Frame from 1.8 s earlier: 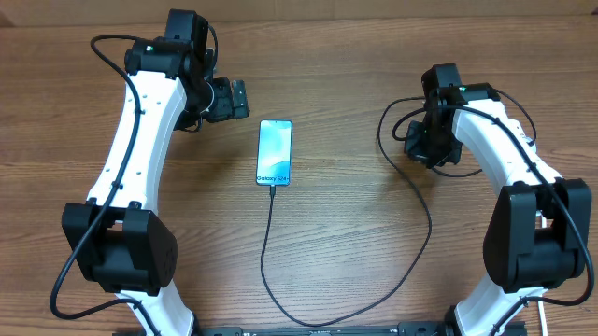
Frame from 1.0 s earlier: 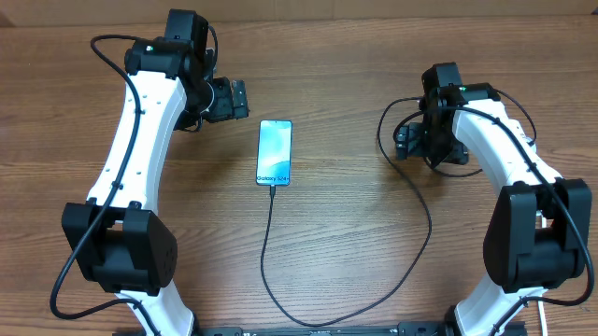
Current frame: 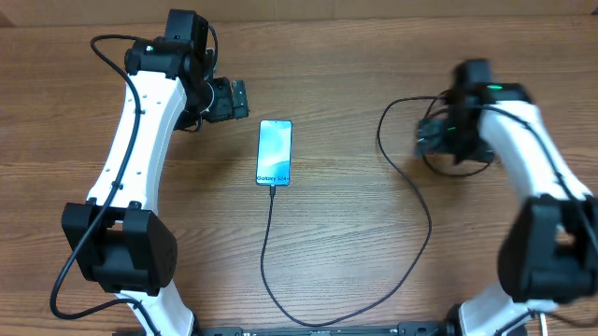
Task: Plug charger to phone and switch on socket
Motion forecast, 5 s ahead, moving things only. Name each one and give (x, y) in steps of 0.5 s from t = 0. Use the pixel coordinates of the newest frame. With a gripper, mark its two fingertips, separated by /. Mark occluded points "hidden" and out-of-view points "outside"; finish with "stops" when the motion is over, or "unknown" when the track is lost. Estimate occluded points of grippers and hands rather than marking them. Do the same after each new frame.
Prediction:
robot's left gripper: (197, 121)/(242, 112) (197, 121)/(242, 112) (197, 121)/(242, 112) (197, 121)/(242, 112) (197, 121)/(242, 112) (197, 121)/(242, 112) (199, 120)/(245, 111) (186, 103)/(241, 96) (174, 104)/(231, 98) (196, 112)/(244, 108) (194, 159)/(238, 155)
robot's right gripper: (422, 147)/(467, 154) (455, 133)/(493, 138) (487, 132)/(531, 153) (498, 137)/(543, 161) stops

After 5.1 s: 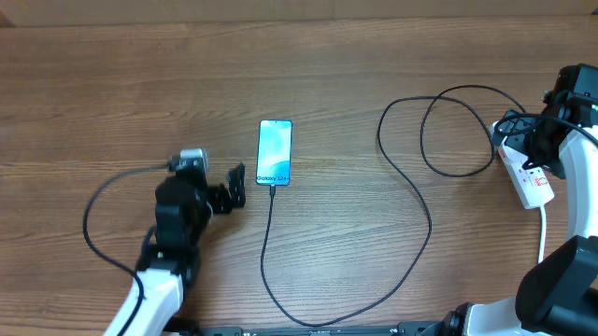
robot's left gripper: (196, 170)/(238, 168) (188, 190)/(230, 187) (185, 198)/(227, 195) (185, 209)/(227, 206) (173, 197)/(220, 199) (168, 195)/(218, 198) stops
robot's right gripper: (499, 139)/(544, 162) (499, 139)/(544, 162) (499, 139)/(544, 162) (499, 139)/(544, 162) (499, 139)/(544, 162) (499, 139)/(545, 162) (499, 139)/(544, 162) (499, 139)/(544, 162) (499, 139)/(544, 162) (495, 134)/(542, 156) (471, 114)/(527, 129)

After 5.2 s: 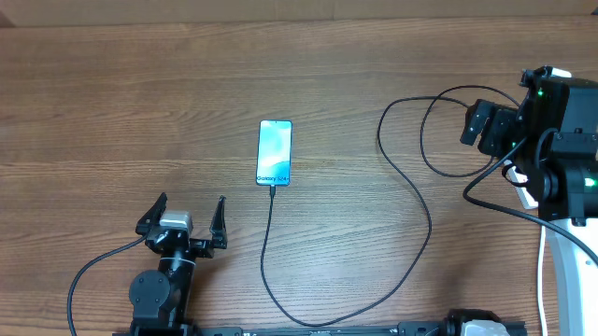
robot's right gripper: (471, 114)/(527, 129) (464, 116)/(519, 129) (412, 124)/(460, 126) (383, 156)/(427, 151) (380, 180)/(421, 174) (381, 191)/(421, 185) (386, 206)/(427, 198) (396, 208)/(438, 201) (404, 197)/(450, 187) (408, 195)/(457, 184) (408, 195)/(456, 184)

